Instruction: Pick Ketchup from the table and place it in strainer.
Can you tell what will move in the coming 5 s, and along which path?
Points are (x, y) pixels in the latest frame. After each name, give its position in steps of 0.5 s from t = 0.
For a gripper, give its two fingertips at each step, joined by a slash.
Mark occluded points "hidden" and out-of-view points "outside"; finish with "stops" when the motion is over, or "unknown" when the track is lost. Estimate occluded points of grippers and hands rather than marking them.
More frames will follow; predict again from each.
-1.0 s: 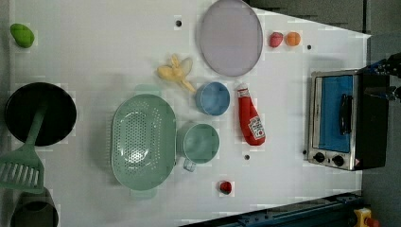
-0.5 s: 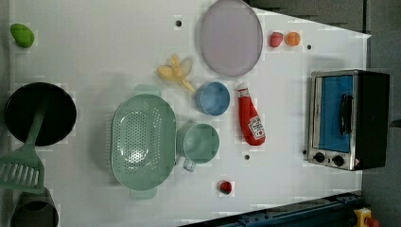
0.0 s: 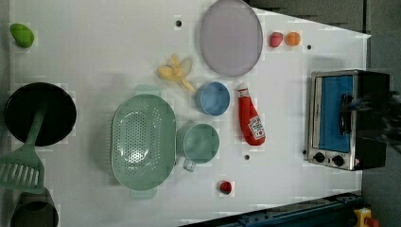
red ketchup bottle: (251, 118) (251, 118) (251, 118) (251, 119) (252, 120) (265, 116) (298, 121) (318, 124) (276, 129) (214, 131) (167, 143)
robot gripper: (341, 108)/(366, 135) (279, 120)/(300, 126) (274, 114)/(291, 116) (255, 122)/(271, 122) (244, 126)/(259, 127) (254, 122)/(267, 124) (286, 129)/(300, 130) (302, 134)/(318, 136) (261, 142)/(276, 144) (198, 144)/(213, 147) (151, 153)/(166, 155)

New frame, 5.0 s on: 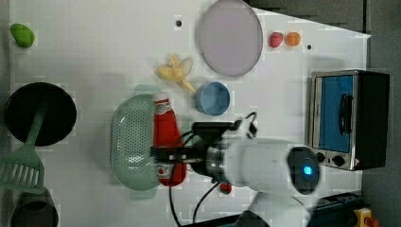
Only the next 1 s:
red ketchup bottle: (169, 142) (147, 148) (142, 148)
robot gripper: (152, 152)/(167, 154) (135, 159)/(151, 160) (148, 144)/(163, 147)

